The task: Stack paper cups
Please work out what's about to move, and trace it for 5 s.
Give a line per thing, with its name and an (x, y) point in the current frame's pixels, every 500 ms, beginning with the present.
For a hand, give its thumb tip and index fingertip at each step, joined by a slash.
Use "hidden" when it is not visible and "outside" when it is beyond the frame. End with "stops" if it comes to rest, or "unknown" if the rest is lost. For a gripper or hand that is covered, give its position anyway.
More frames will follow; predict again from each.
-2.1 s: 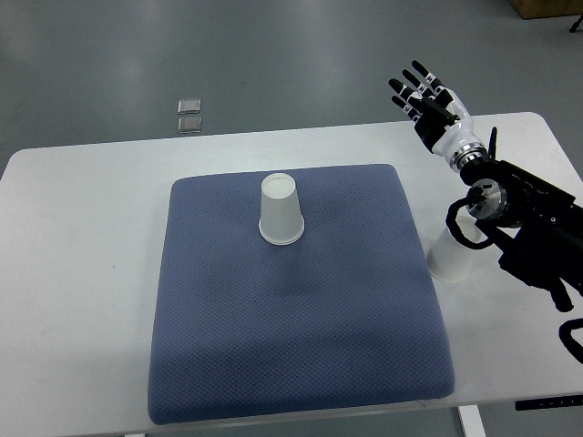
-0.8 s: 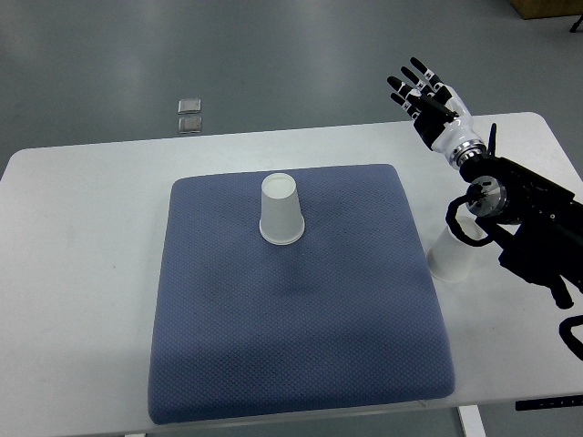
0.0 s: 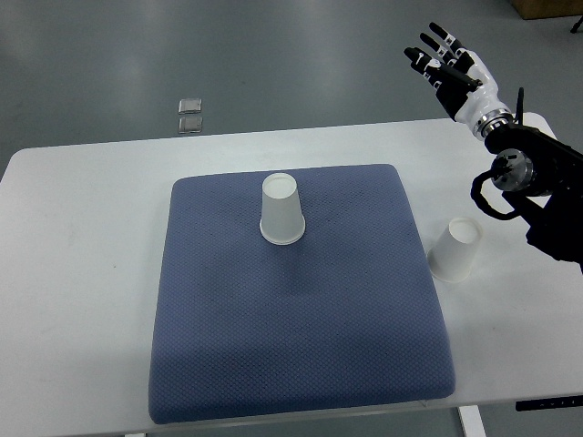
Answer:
white paper cup: (455, 249) (455, 249) (455, 249) (455, 249) (455, 249) (455, 249) (455, 249) (453, 249) (449, 238) (443, 211) (421, 174)
five-fingered robot hand: (407, 52)/(432, 25) (399, 94)/(410, 41) (452, 184)/(423, 137) (471, 227)/(427, 184) (481, 258)/(428, 220) (476, 259)/(429, 227) (472, 261)/(430, 233) (467, 262)/(430, 240) (462, 249)/(427, 229) (456, 222)/(421, 203) (436, 185)/(398, 168)

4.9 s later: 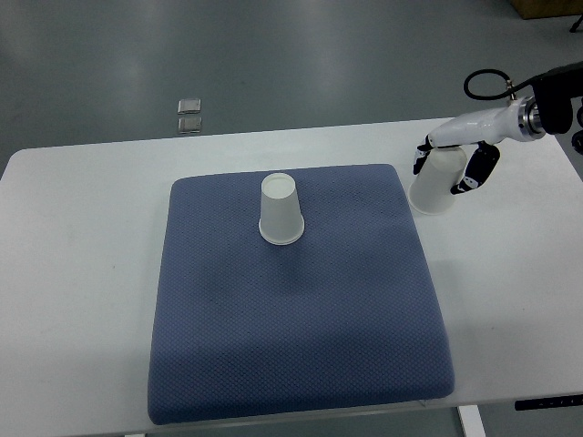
white paper cup: (437, 180) (354, 151) (301, 160) (293, 158) (282, 166) (278, 176) (281, 182) (283, 189) (282, 201) (281, 207) (281, 207)
five-fingered robot hand: (452, 191)/(415, 173) (373, 159)/(331, 146) (319, 167)/(274, 157) (310, 166)/(267, 156) (298, 174)/(255, 164) (294, 184)/(252, 173) (297, 191)/(256, 179) (299, 194)/(257, 178) (298, 182)/(245, 154) (324, 146)/(284, 101) (328, 116)/(317, 62)

